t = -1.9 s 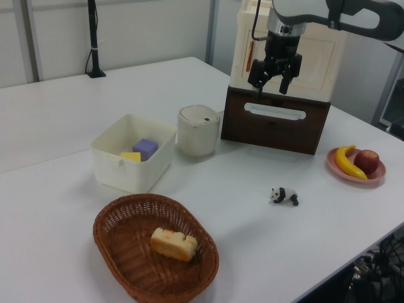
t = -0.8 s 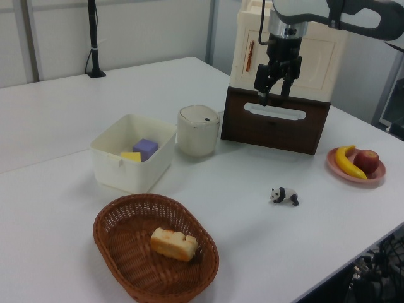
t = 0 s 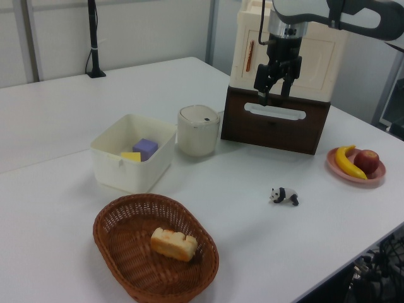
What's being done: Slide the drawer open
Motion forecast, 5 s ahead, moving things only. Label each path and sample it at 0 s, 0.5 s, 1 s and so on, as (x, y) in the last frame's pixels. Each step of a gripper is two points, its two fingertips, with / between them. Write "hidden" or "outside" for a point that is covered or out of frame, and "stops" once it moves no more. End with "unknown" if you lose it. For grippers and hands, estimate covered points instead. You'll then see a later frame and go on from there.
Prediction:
gripper: (284, 96)/(263, 104) (282, 95)/(263, 104) (276, 90)/(270, 105) (270, 91)/(266, 108) (271, 98)/(266, 115) (275, 105)/(271, 121) (279, 105)/(273, 121) (279, 106)/(274, 122) (279, 108)/(274, 124) stops

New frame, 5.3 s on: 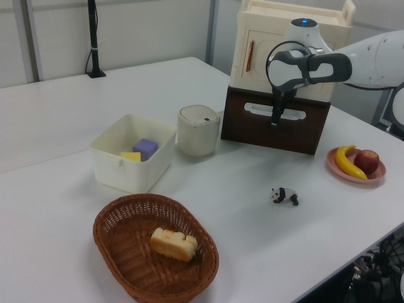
gripper: (278, 112)/(273, 127) (278, 114)/(273, 127) (278, 113)/(273, 126) (277, 113)/(273, 125) (277, 114)/(273, 124) (277, 114)/(273, 124) (276, 115)/(274, 121) stops

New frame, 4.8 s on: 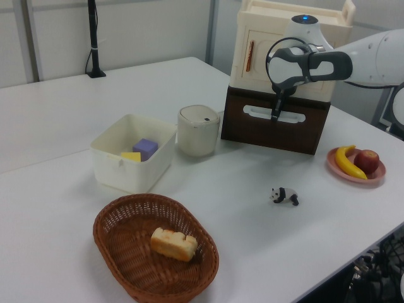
brown drawer with white handle: (276, 113) (275, 114) (274, 117) (274, 118) stops
gripper: (275, 118)/(274, 120) (274, 120)/(274, 123) (269, 125)/(269, 127) (265, 128)/(265, 130) (265, 128)/(265, 130) (264, 129)/(264, 131) (264, 129)/(263, 132) (262, 130)/(261, 137) (265, 121)/(264, 127) (268, 119)/(265, 127) (264, 108)/(241, 115)

